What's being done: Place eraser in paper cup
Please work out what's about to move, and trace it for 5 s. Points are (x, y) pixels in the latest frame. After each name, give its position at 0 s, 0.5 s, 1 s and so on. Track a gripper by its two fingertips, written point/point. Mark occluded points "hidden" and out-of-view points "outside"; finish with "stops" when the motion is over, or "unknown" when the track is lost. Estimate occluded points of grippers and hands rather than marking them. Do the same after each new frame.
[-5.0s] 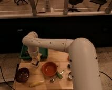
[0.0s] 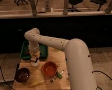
rectangular whiteboard eraser: (35, 58) (35, 58) (35, 58) (34, 58) (34, 60) (33, 61) (32, 60) (33, 61) stops
robot's right gripper: (35, 58)/(34, 58) (35, 58)/(34, 58) (34, 58)/(34, 57) (34, 58)/(34, 58) (34, 59)/(33, 59) (35, 60)/(30, 60) (38, 61)/(27, 59) stops

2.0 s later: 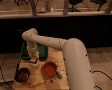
robot's right gripper: (34, 59)/(33, 59) (35, 60)/(30, 60) (38, 61)/(27, 59) stops

